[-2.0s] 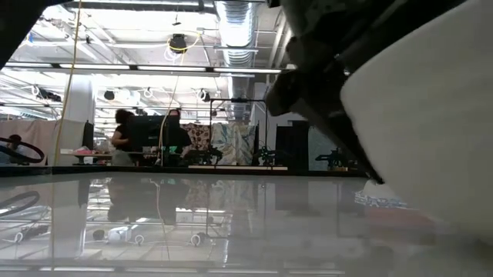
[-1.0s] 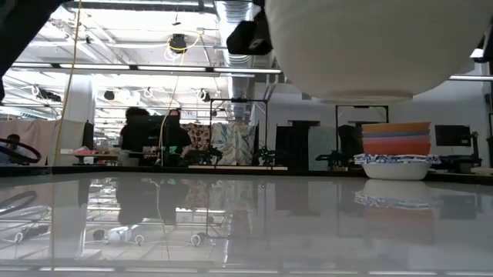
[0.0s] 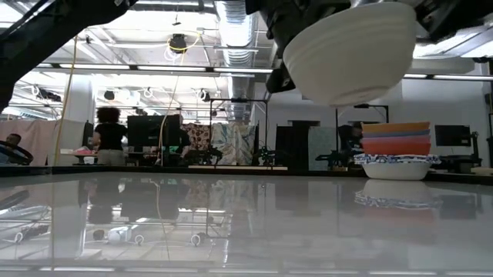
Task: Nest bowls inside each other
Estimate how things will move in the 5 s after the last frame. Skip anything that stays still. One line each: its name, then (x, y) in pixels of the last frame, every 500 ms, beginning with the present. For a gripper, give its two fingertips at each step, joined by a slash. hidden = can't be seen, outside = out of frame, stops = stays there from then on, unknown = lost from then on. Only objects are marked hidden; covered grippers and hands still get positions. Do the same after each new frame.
white bowl: (350, 54) (331, 74) (328, 97) (340, 96) (349, 97) (348, 103) (355, 104) (354, 104) (346, 97) (354, 87) (384, 95)
robot's left gripper: (328, 95)/(328, 95) (319, 102)/(319, 102) (303, 114)/(303, 114) (313, 111)/(313, 111) (322, 106)/(322, 106) (318, 110)/(318, 110) (319, 105)/(327, 97) (291, 97)/(299, 83) (266, 32)/(270, 16) (237, 1)/outside outside
robot's right gripper: (443, 45)/(438, 48) (387, 23)/(370, 30) (369, 74)/(367, 77) (369, 80)/(374, 84) (374, 98)/(380, 100) (374, 111)/(375, 111) (374, 112)/(374, 112) (374, 113)/(374, 113) (359, 111)/(360, 111) (376, 96)/(377, 96) (409, 100)/(410, 100)

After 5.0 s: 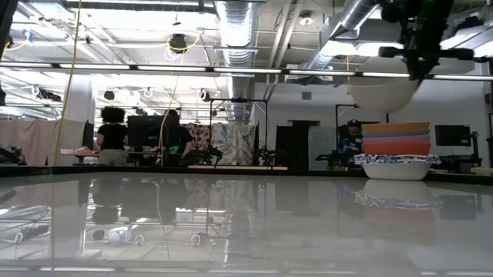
white bowl: (384, 95) (390, 103) (396, 111) (394, 129) (394, 131) (397, 130) stops
robot's left gripper: outside outside outside outside outside outside outside outside outside outside (252, 8)/outside
robot's right gripper: (409, 100)/(410, 100) (419, 108)/(419, 108) (424, 116)/(425, 116) (422, 134)/(423, 134) (419, 138)/(423, 138) (414, 136)/(428, 138) (410, 127)/(428, 131) (416, 120)/(434, 124) (417, 109)/(430, 112) (424, 99)/(434, 102) (453, 91)/(459, 97)

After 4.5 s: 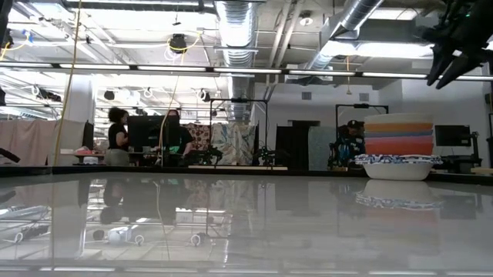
robot's left gripper: outside (252, 8)/outside outside outside outside outside outside outside outside outside outside
robot's right gripper: (424, 99)/(434, 102) (453, 91)/(459, 97) (491, 72)/(491, 83) outside outside outside outside outside outside outside outside

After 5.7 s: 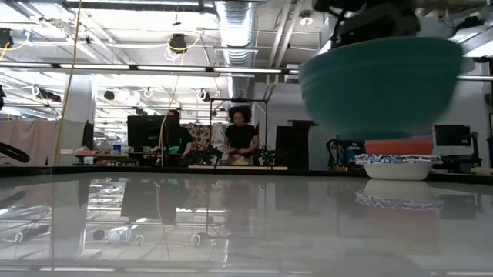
teal bowl: (381, 86) (364, 85) (348, 83) (364, 90) (386, 90) (388, 88) (393, 93) (398, 98) (393, 101) (390, 112) (393, 111)
robot's right gripper: (392, 138)/(392, 138) (353, 109)/(354, 109) (359, 104)/(359, 104) (385, 106)/(386, 106) (416, 102)/(416, 102) (421, 98)/(422, 98) (428, 92)/(428, 92) (432, 116)/(433, 116) (411, 120)/(412, 120) (411, 132)/(412, 132) (412, 128)/(419, 131)

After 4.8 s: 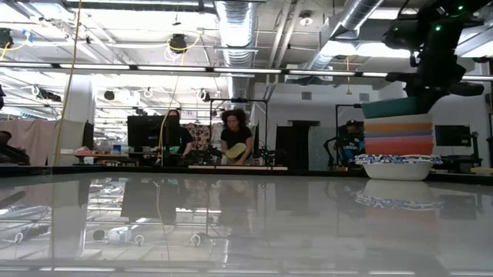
teal bowl: (394, 112) (393, 109) (392, 105) (398, 103) (401, 108) (401, 107) (401, 107) (401, 107) (401, 107) (398, 109) (396, 110)
robot's right gripper: (413, 130)/(416, 131) (404, 122)/(416, 128) (402, 113)/(417, 121) (409, 107)/(425, 116) (410, 110)/(431, 118) (406, 101)/(429, 111) (418, 87)/(438, 98) (427, 90)/(428, 91) (428, 105)/(429, 105) (421, 114)/(421, 114) (414, 101)/(415, 101)

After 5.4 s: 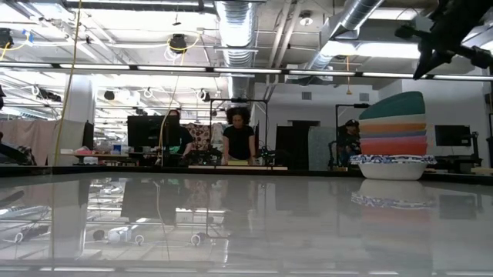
teal bowl: (394, 112) (393, 116) (393, 120) stops
robot's left gripper: outside outside outside outside outside outside outside outside outside outside (174, 20)/outside
robot's right gripper: (409, 90)/(410, 90) (406, 103)/(406, 103) (402, 113)/(402, 113) (391, 101)/(391, 101) (383, 113)/(383, 113) (377, 101)/(377, 101) (375, 34)/(376, 35) outside outside (408, 11)/(408, 12) (397, 54)/(397, 55)

